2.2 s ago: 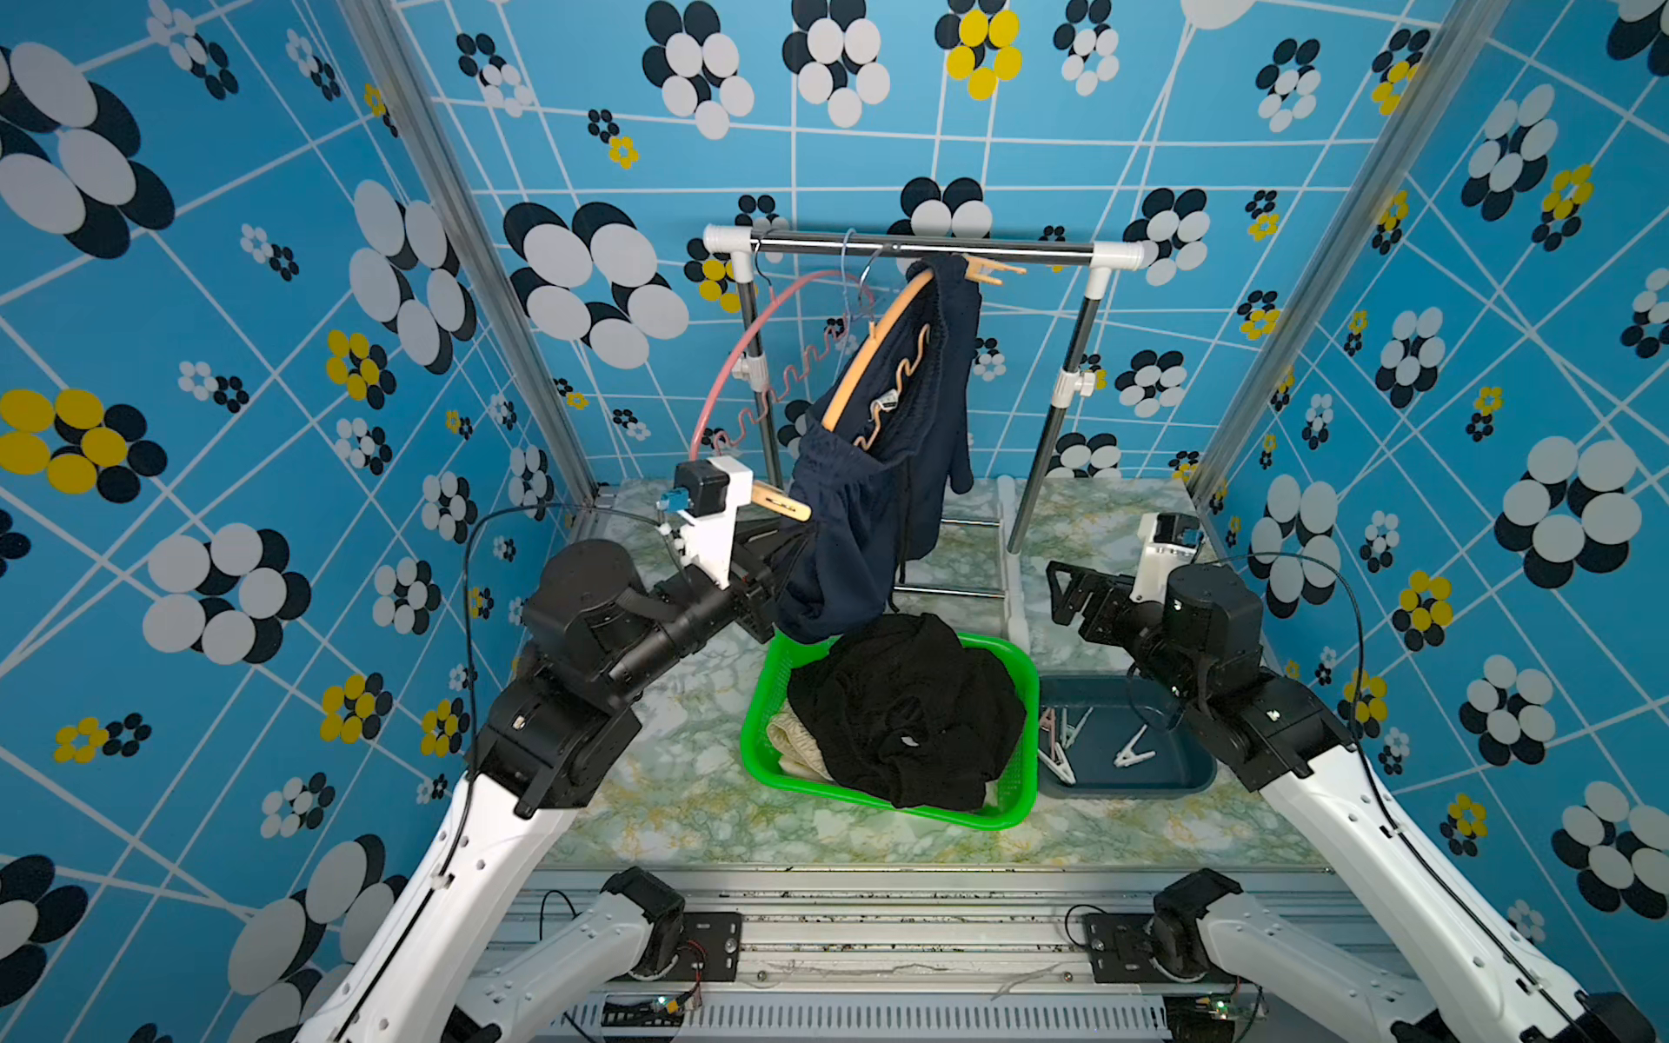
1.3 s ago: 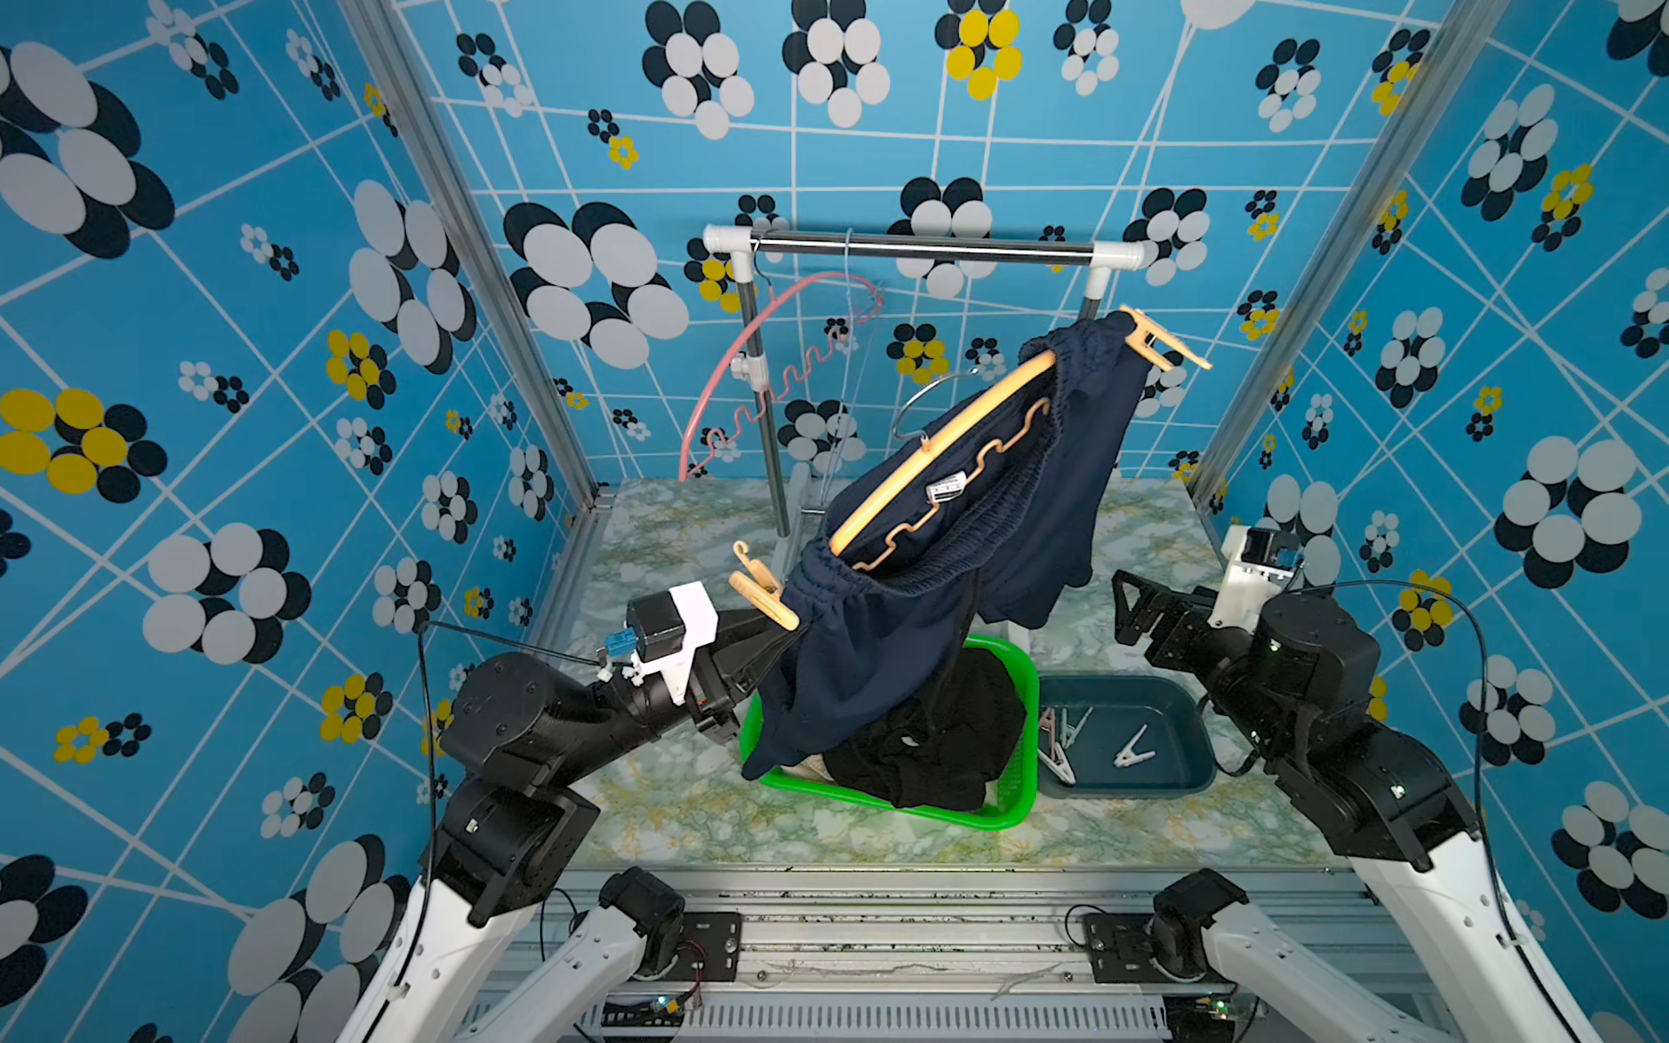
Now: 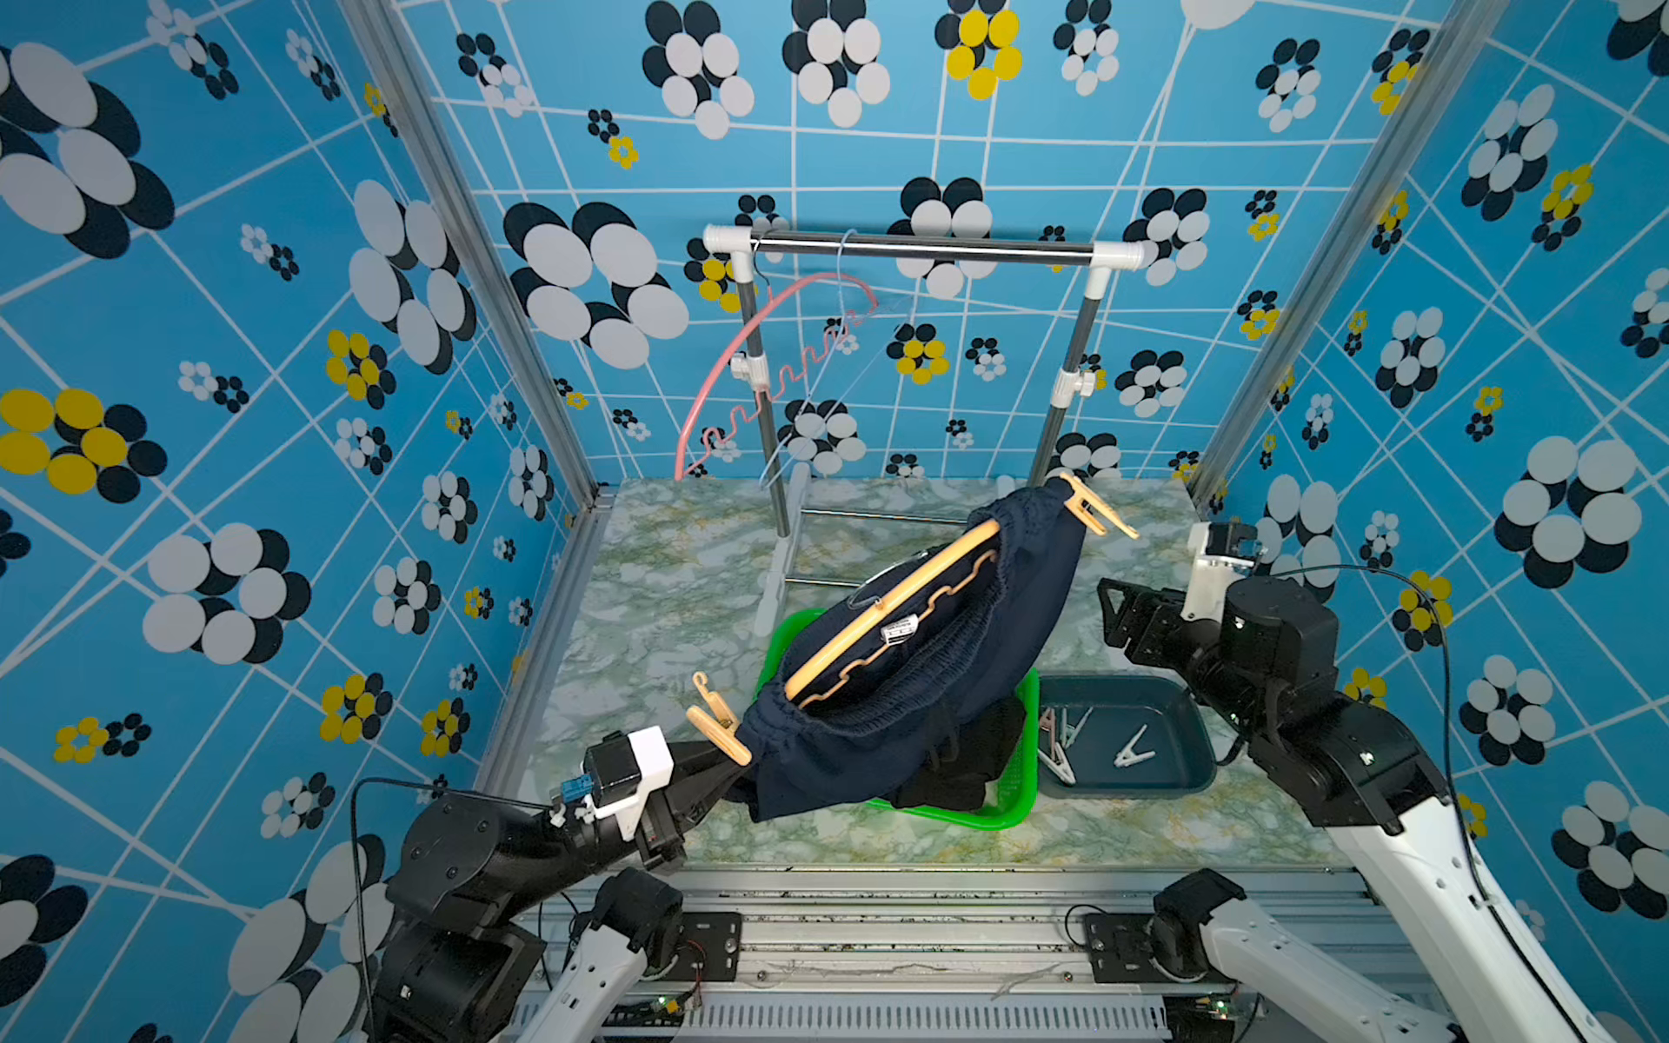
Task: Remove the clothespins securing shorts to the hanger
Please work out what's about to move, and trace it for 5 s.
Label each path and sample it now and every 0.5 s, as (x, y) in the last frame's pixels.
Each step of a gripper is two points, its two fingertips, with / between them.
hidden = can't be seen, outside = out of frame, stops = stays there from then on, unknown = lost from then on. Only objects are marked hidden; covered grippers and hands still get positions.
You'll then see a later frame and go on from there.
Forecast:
navy shorts: (913, 665) (918, 691) (892, 670) (887, 681) (885, 706) stops
orange hanger: (900, 605) (902, 649) (861, 615) (876, 616) (898, 618) (889, 598) (892, 594) (906, 609) stops
orange clothespin: (1093, 506) (1114, 561) (1056, 503) (1047, 529) (1028, 564) (1000, 559) (1002, 560) (1030, 570) stops
orange clothespin: (714, 720) (712, 748) (678, 735) (710, 718) (756, 695) (763, 673) stops
robot's left gripper: (756, 734)/(761, 747) (751, 762)/(756, 775) (723, 745)/(730, 758) (743, 725)/(750, 737) (773, 727)/(779, 737) (783, 705)/(789, 714) (789, 687)/(794, 695) (790, 703)/(795, 711) stops
robot's right gripper: (1101, 584)/(1158, 593) (1017, 593)/(1060, 597) (940, 607)/(968, 596) (921, 639)/(951, 631) (967, 701)/(1012, 699) (1033, 678)/(1083, 676) (1045, 618)/(1094, 605) (1037, 611)/(1086, 587) (1026, 600)/(1064, 576) (1026, 590)/(1050, 573) (1034, 588)/(1040, 584)

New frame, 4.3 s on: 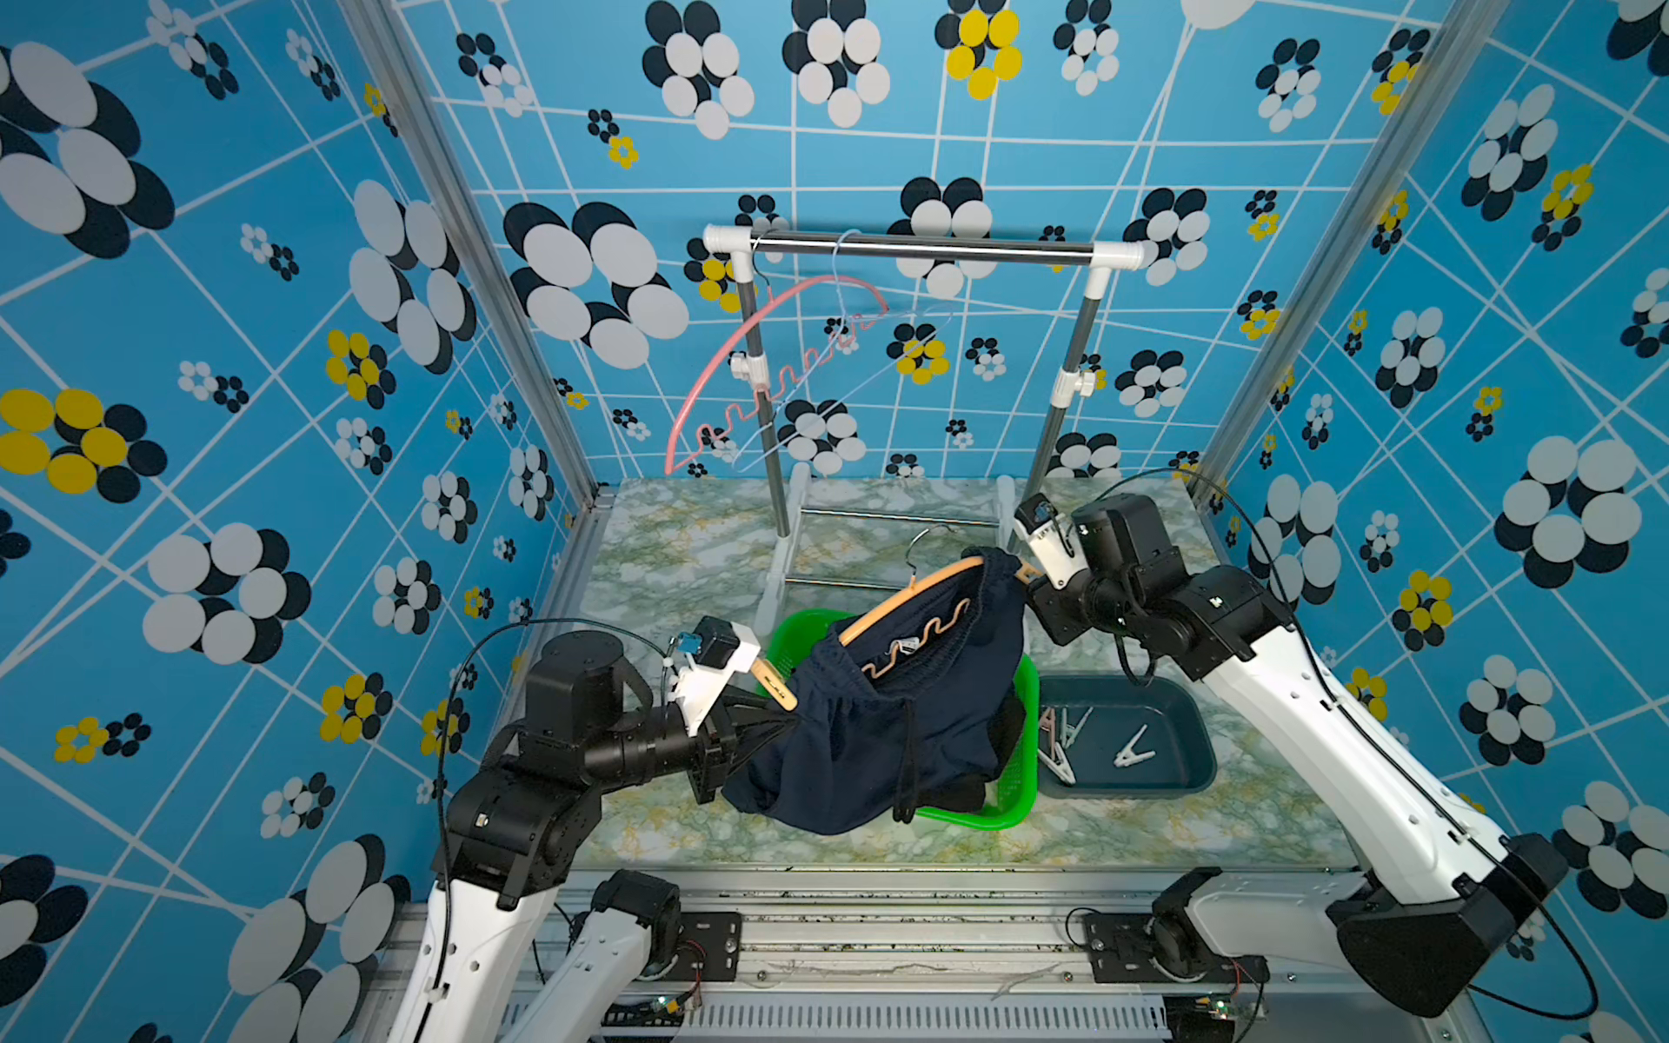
orange clothespin: (1030, 574) (1032, 578) (1034, 582) (1035, 587) hidden (1127, 751) hidden (1098, 704) stops
orange clothespin: (769, 678) (768, 676) (768, 674) (767, 673) (768, 679) (772, 685) (776, 681) (776, 676) (777, 673) (824, 680) (837, 668)
robot's left gripper: (792, 709)/(796, 717) (793, 707)/(798, 715) (793, 705)/(797, 713) (786, 699)/(791, 706) (784, 707)/(789, 715) (792, 717)/(797, 725) (796, 714)/(801, 721) (798, 705)/(802, 712) (794, 697)/(799, 705) (838, 706)/(844, 714) (848, 686)/(854, 694)
robot's right gripper: (1024, 595)/(1053, 575) (1029, 590)/(1046, 578) (1034, 589)/(1040, 584) (1046, 605)/(1053, 601) (1094, 683)/(1102, 682) (1105, 741)/(1112, 743) (1096, 711)/(1108, 716) (1093, 666)/(1122, 678) (1095, 638)/(1126, 652) (1029, 610)/(1048, 608) (974, 592)/(995, 581)

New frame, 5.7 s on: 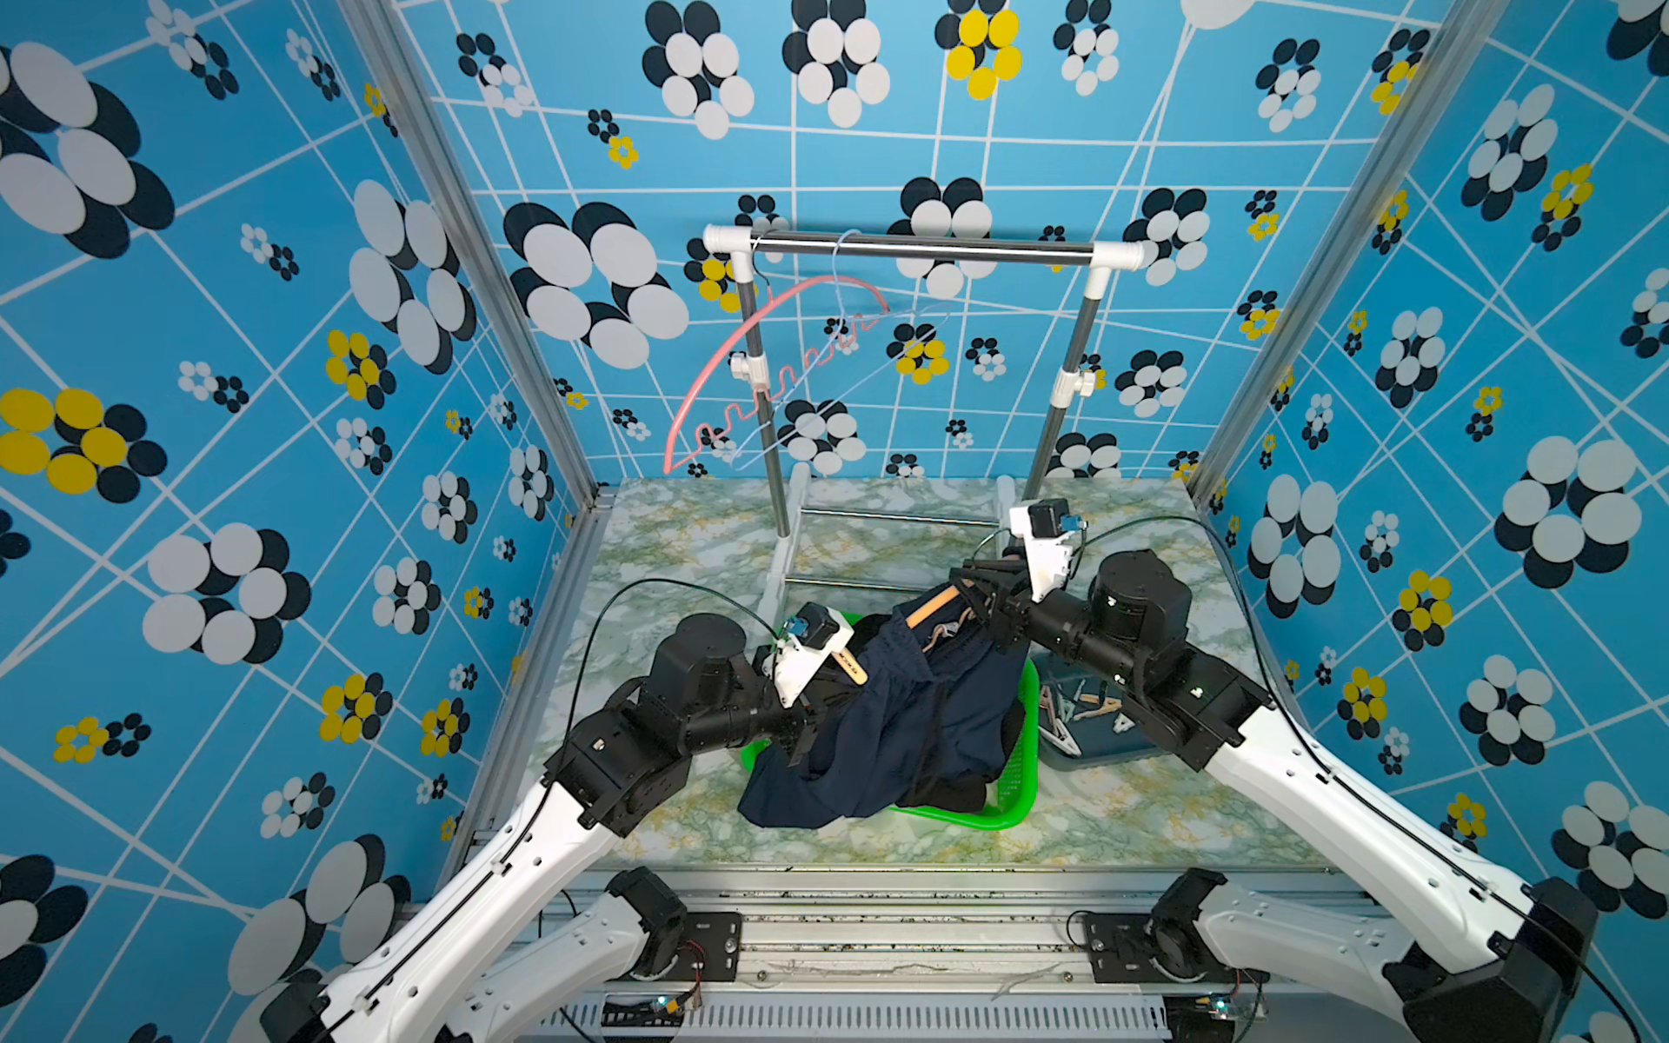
orange clothespin: (845, 660) (842, 654) (840, 654) (842, 659) (842, 662) (840, 662) (837, 657) (837, 655) (830, 647) (821, 639) (804, 629)
robot's left gripper: (855, 683)/(860, 690) (841, 659)/(874, 697) (800, 649)/(843, 669) (829, 635)/(854, 638) (840, 646)/(858, 646) (843, 651)/(856, 650) (848, 651)/(853, 650) (847, 648)/(851, 646) (838, 635)/(841, 633) (830, 633)/(834, 631) (804, 616)/(807, 613)

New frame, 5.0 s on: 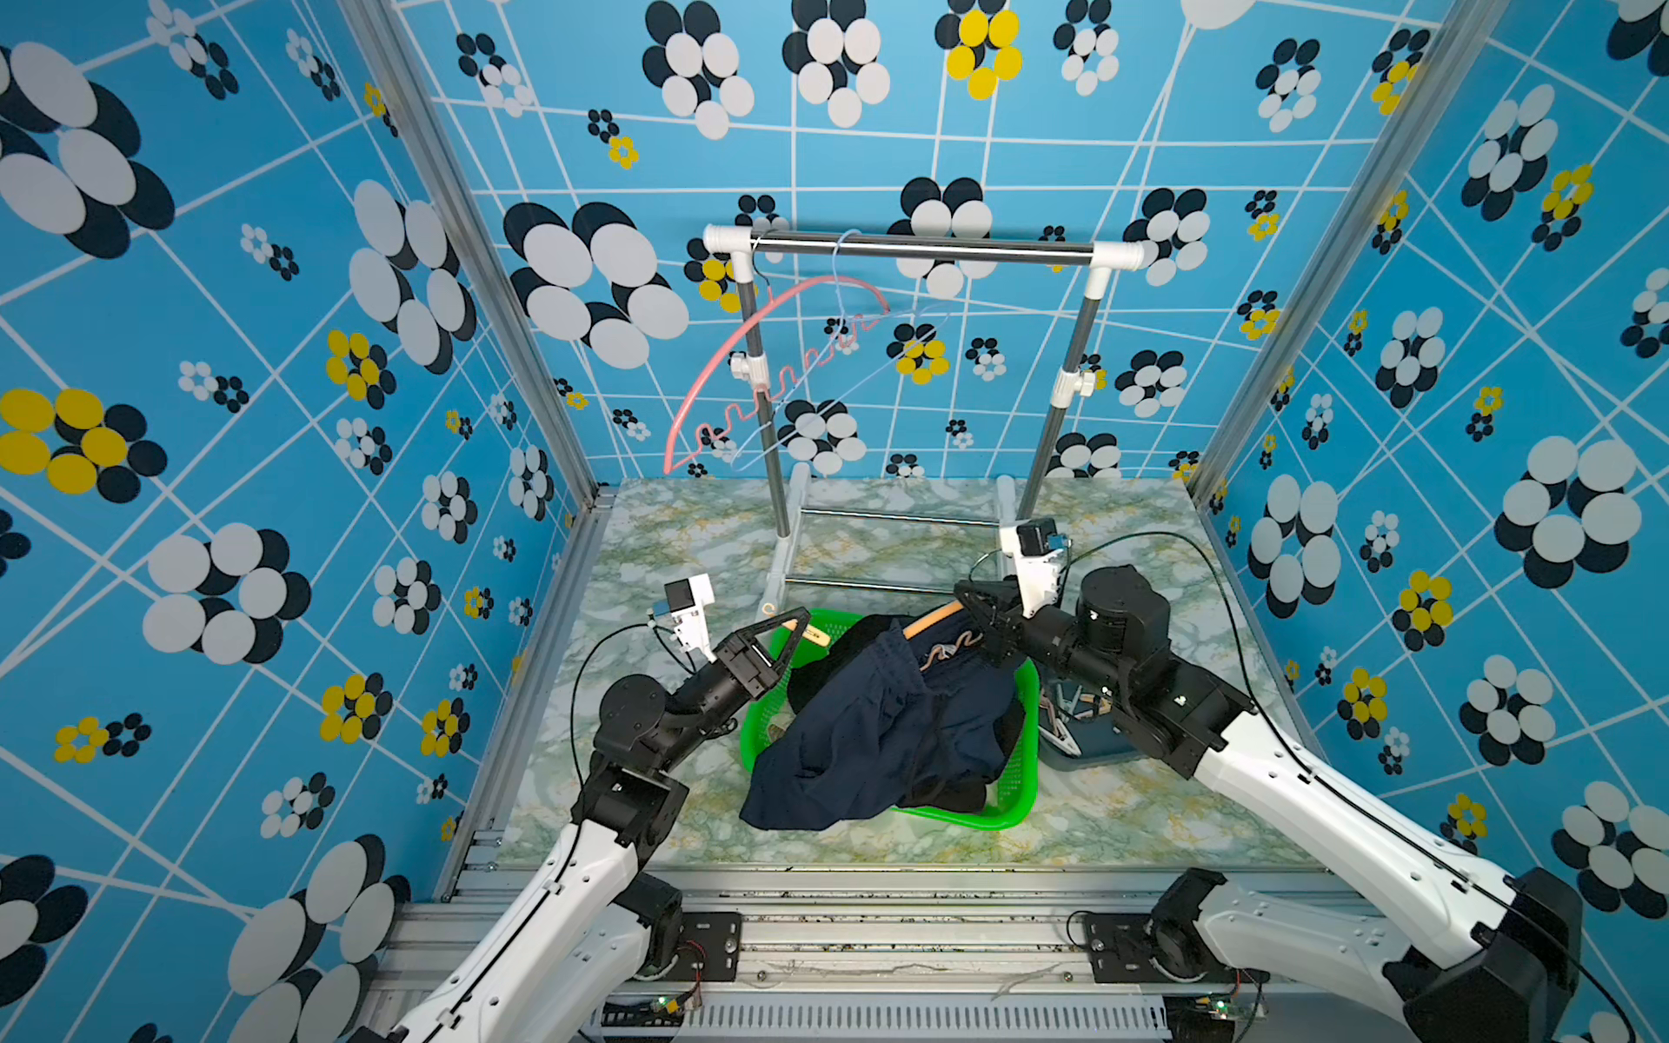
navy shorts: (894, 717) (907, 715) (948, 681) (941, 677) (926, 709) stops
orange hanger: (941, 623) (948, 625) (987, 588) (966, 591) (921, 652) (918, 670) stops
orange clothespin: (803, 628) (781, 624) (758, 619) (748, 617) (735, 623) (748, 621) (761, 623) (803, 639) (840, 634) (845, 626) (912, 615)
robot's left gripper: (803, 615)/(806, 613) (784, 613)/(792, 613) (762, 612)/(773, 613) (749, 607)/(761, 608) (739, 609)/(752, 611) (752, 609)/(763, 609) (766, 615)/(777, 615) (805, 626)/(816, 626) (845, 626)/(855, 625) (851, 622)/(862, 621) (852, 620)/(870, 617)
robot's right gripper: (956, 588)/(957, 587) (962, 593)/(964, 592) (984, 550)/(987, 550) (950, 542)/(951, 541) (904, 606)/(906, 605) (894, 630)/(896, 630) (871, 635)/(888, 630) (876, 649)/(900, 636) (850, 668)/(875, 643) (846, 648)/(861, 634) (853, 642)/(860, 635)

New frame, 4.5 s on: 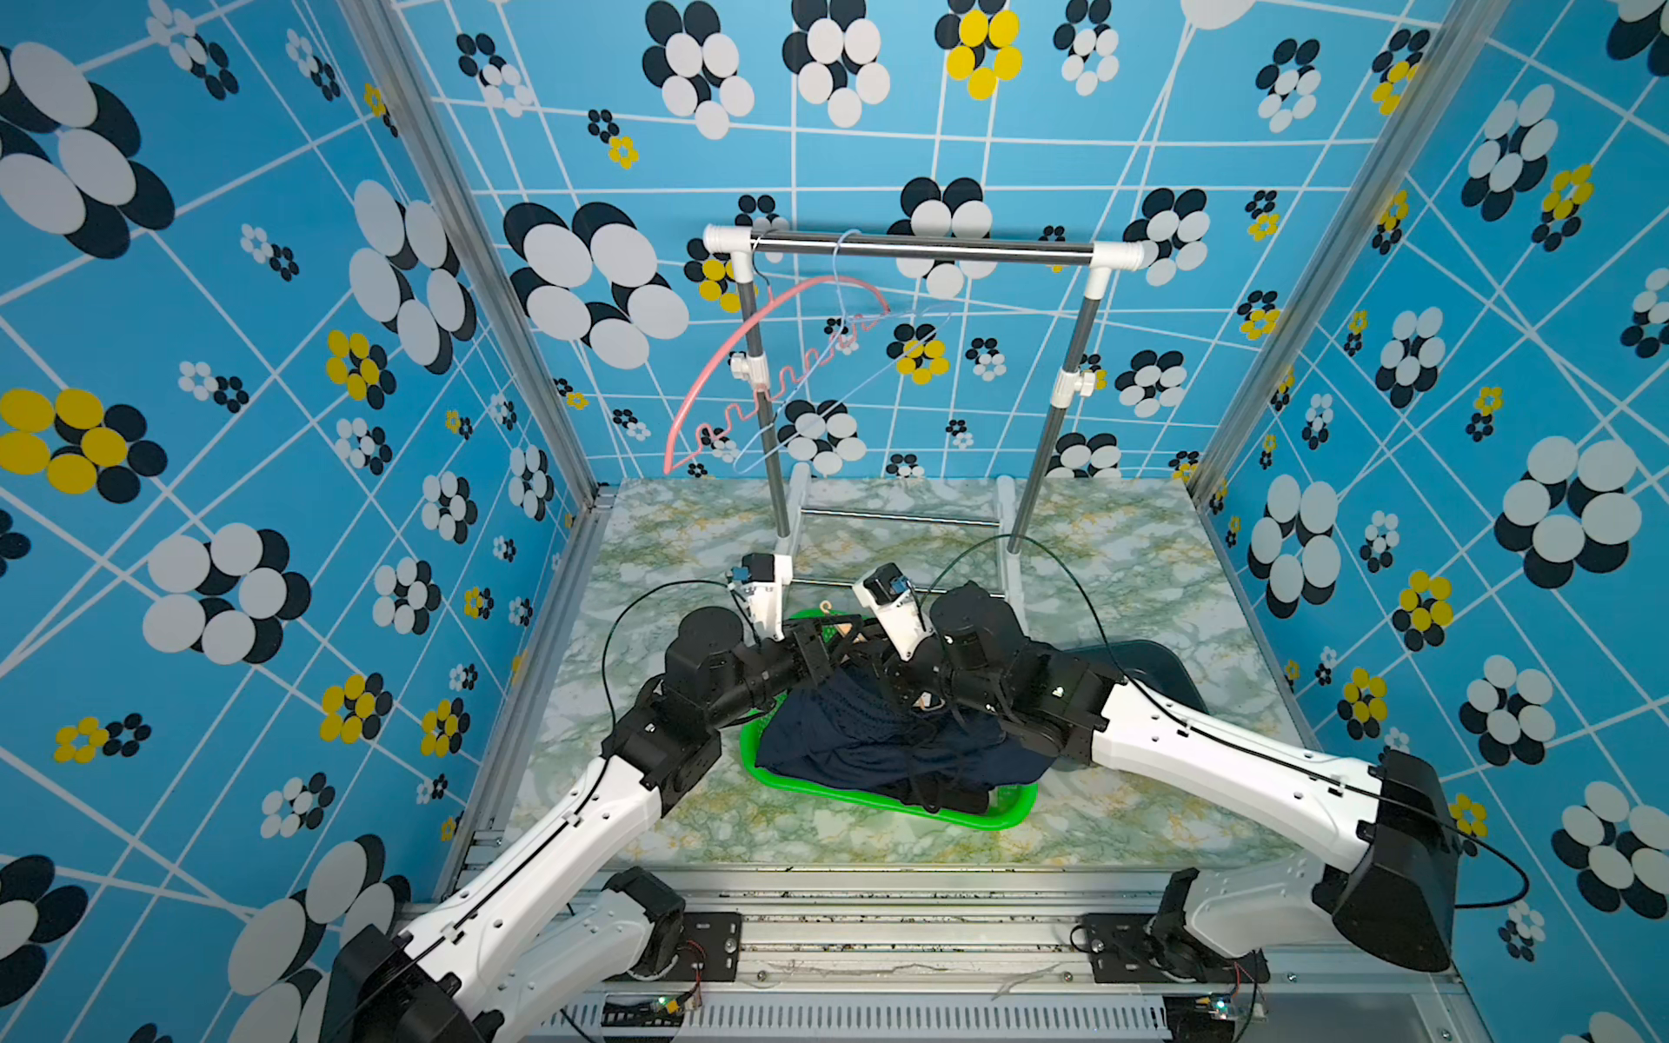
orange hanger: (910, 662) (910, 662) (910, 662) (910, 662) (910, 662) (910, 662) (915, 665) (918, 675) (923, 675) (921, 665) (888, 632)
orange clothespin: (845, 626) (912, 615) (980, 604) hidden hidden hidden hidden hidden hidden hidden hidden
robot's left gripper: (851, 622)/(862, 621) (852, 620)/(870, 617) (822, 606)/(858, 602) (840, 604)/(877, 597) (864, 610)/(896, 599) (890, 601)/(907, 594) (905, 610)/(924, 609) (907, 642)/(928, 650) (908, 660)/(917, 665) (905, 656)/(908, 659) (867, 632)/(871, 638)
robot's right gripper: (846, 648)/(861, 634) (853, 642)/(860, 635) (946, 626)/(955, 623) (1100, 668)/(1110, 670) (1113, 696)/(1122, 699) (1103, 697)/(1111, 700) (1096, 695)/(1106, 699) (1092, 688)/(1101, 692) stops

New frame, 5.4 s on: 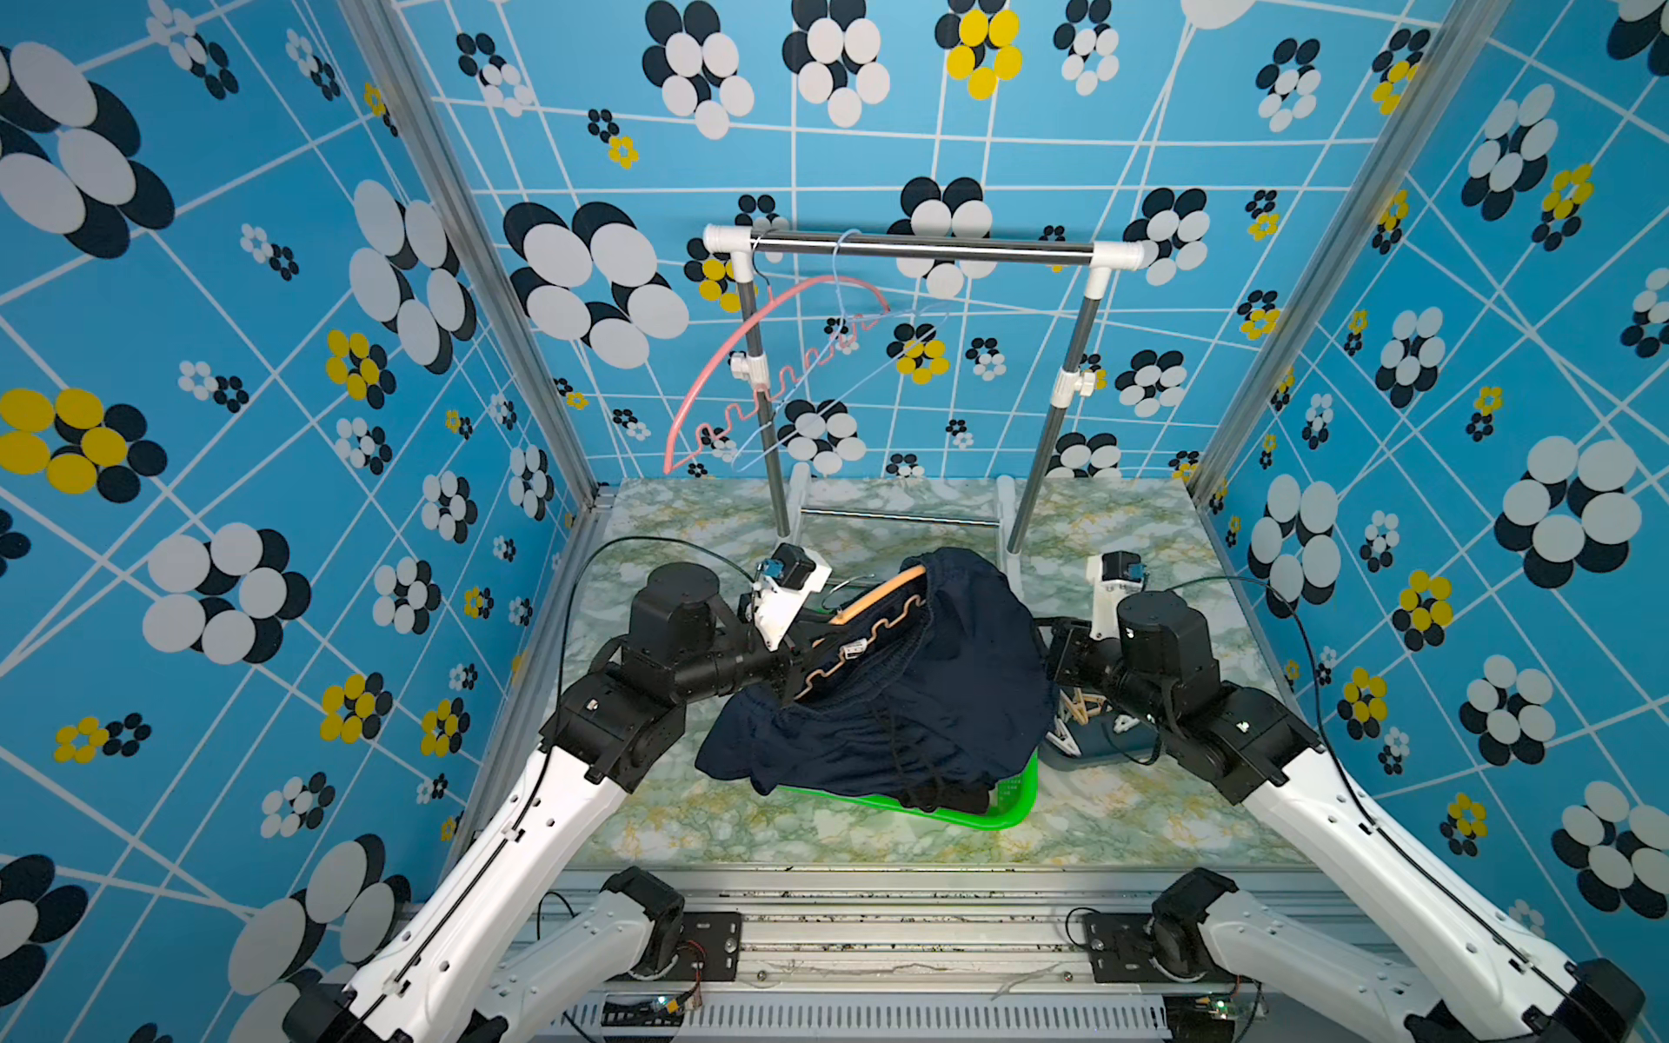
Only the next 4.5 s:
orange hanger: (861, 623) (853, 623) (855, 621) (863, 621) (894, 623) (904, 623) (909, 614) (906, 591) stops
robot's left gripper: (842, 624)/(848, 630) (833, 630)/(839, 637) (836, 627)/(842, 633) (840, 633)/(846, 639) (846, 653)/(852, 659) (850, 661)/(855, 669) (854, 643)/(858, 651) (853, 634)/(858, 641) (860, 617)/(865, 623) (884, 594)/(890, 600)
robot's right gripper: (1030, 624)/(1052, 627) (916, 606)/(959, 593) (907, 583)/(956, 569) (941, 569)/(947, 568) (997, 556)/(999, 555) (1024, 579)/(1026, 579) (1024, 600)/(1026, 600) (1014, 603)/(1016, 603) (1013, 615)/(1015, 616) (997, 625)/(999, 625)

